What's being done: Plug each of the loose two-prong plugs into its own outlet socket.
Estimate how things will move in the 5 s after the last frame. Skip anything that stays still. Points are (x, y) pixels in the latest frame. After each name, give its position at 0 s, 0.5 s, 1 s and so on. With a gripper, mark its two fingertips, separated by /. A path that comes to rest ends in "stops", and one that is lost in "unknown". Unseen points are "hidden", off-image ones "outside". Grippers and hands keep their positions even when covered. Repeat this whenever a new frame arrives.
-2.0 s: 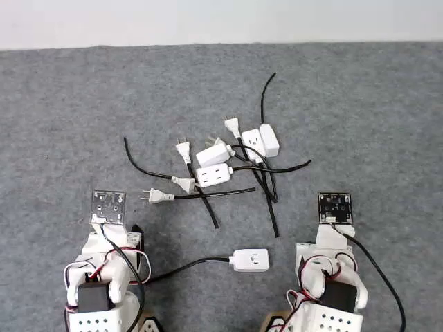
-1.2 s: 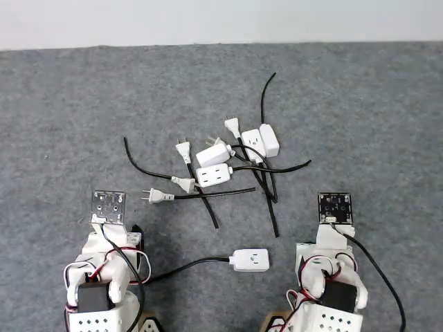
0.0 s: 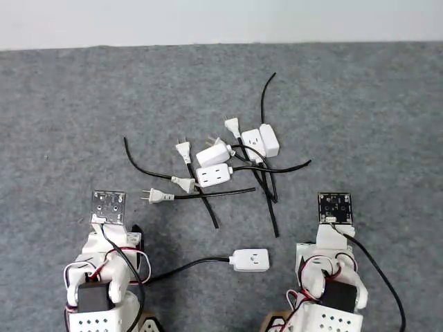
left gripper: (120, 225)/(135, 224) (120, 225)/(135, 224) (120, 225)/(135, 224) (123, 224)/(137, 224) (125, 224)/(140, 224) (138, 224)/(154, 226) (112, 214)/(129, 213) (110, 188)/(130, 189) (152, 199)/(169, 209) (208, 234)/(216, 256) (244, 250)/(247, 281)
right gripper: (321, 243)/(309, 241) (321, 243)/(309, 241) (321, 243)/(309, 241) (321, 243)/(309, 241) (321, 243)/(309, 241) (306, 239)/(296, 240) (305, 233)/(296, 234) (308, 218)/(299, 219) (330, 214)/(321, 213) (342, 217)/(334, 216) (350, 219)/(342, 217)

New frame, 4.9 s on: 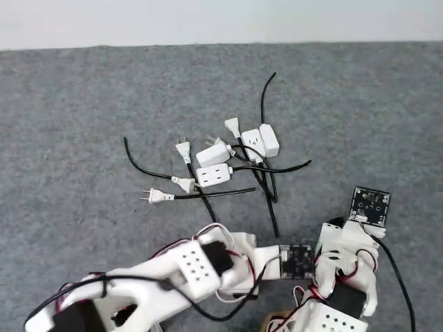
white outlet socket with black cord: hidden (241, 254) (224, 227) (206, 220) (202, 221) (201, 221) (200, 223) (199, 223) (199, 223) (199, 226) (194, 226)
left gripper: (244, 250)/(246, 284) (238, 243)/(245, 265) (216, 216)/(234, 229) (196, 214)/(217, 219) (190, 216)/(231, 225) (187, 218)/(237, 232) (189, 216)/(239, 232) (179, 206)/(229, 216) (187, 217)/(221, 229) (189, 222)/(215, 232) (184, 221)/(207, 229)

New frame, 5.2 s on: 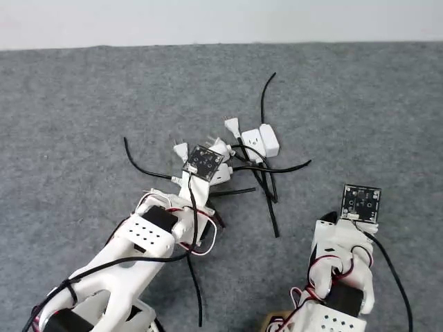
white outlet socket with black cord: (191, 225) (188, 221) (194, 221) (193, 221) (193, 219) (194, 217) (183, 225) (181, 232) (181, 239) stops
left gripper: (181, 219)/(204, 226) (174, 218)/(191, 222) (163, 218)/(203, 227) (169, 218)/(220, 227) (178, 217)/(216, 224) (183, 218)/(204, 222) (172, 229)/(195, 229) (170, 235)/(211, 235) (169, 240)/(233, 241) (147, 233)/(213, 235) (111, 218)/(164, 220)
right gripper: (344, 212)/(336, 211) (344, 212)/(336, 211) (344, 212)/(336, 211) (344, 212)/(336, 211) (344, 212)/(336, 211) (344, 212)/(336, 211) (344, 212)/(336, 211) (344, 212)/(336, 211) (344, 212)/(336, 211) (333, 204)/(321, 204) (314, 189)/(294, 193)

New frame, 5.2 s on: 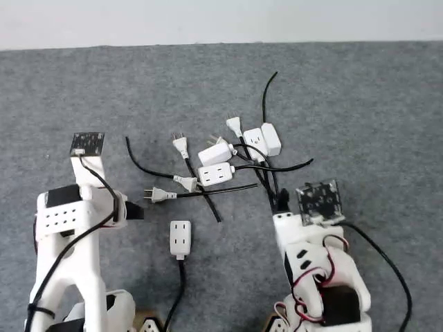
white two-prong plug with black cord: (175, 195) (175, 195) (175, 195) (175, 195) (175, 197) (179, 201) hidden hidden (374, 237) (372, 240) (372, 241)
left gripper: (96, 212)/(144, 214) (87, 207)/(109, 205) (79, 206)/(97, 201) (76, 205)/(92, 198) stops
right gripper: (306, 183)/(284, 188) (220, 178)/(205, 192) (197, 184)/(188, 207) (186, 187)/(181, 213) (185, 191)/(182, 208) (190, 199)/(188, 207) (267, 167)/(261, 173) (331, 207)/(325, 211) (380, 242)/(373, 245) (386, 270)/(378, 273) (392, 295)/(383, 298)

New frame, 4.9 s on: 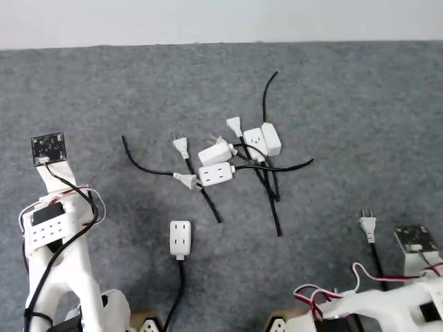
white two-prong plug with black cord: (372, 241) (372, 241) (372, 241) (375, 242) (396, 254) (417, 268) (420, 275) hidden hidden hidden hidden
right gripper: (393, 295)/(384, 297) (388, 299)/(379, 301) (388, 299)/(380, 301) (400, 297)/(392, 300) outside outside outside outside outside outside (441, 272)/(418, 277)

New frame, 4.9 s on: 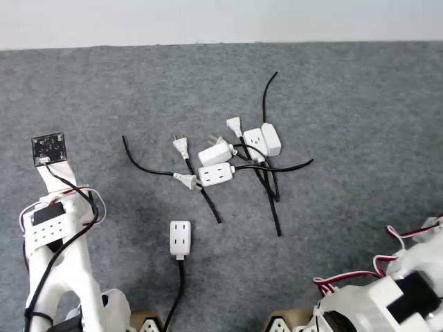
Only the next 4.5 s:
white two-prong plug with black cord: hidden hidden hidden hidden hidden hidden hidden (417, 225) (318, 199) (219, 173)
left gripper: (75, 203)/(91, 196) (75, 203)/(91, 196) (75, 203)/(91, 196) (75, 203)/(91, 196) (75, 203)/(91, 196) (79, 203)/(94, 197) (82, 204)/(98, 199) (86, 205)/(102, 200) (101, 213)/(116, 217) (116, 222)/(129, 234)
right gripper: (442, 273)/(418, 278) (440, 270)/(417, 274) (436, 267)/(419, 270) (431, 265)/(421, 268) (420, 257)/(412, 259) (421, 247)/(412, 248) (421, 237)/(413, 237) (422, 228)/(413, 225) (323, 201)/(315, 202) (224, 174)/(216, 178)

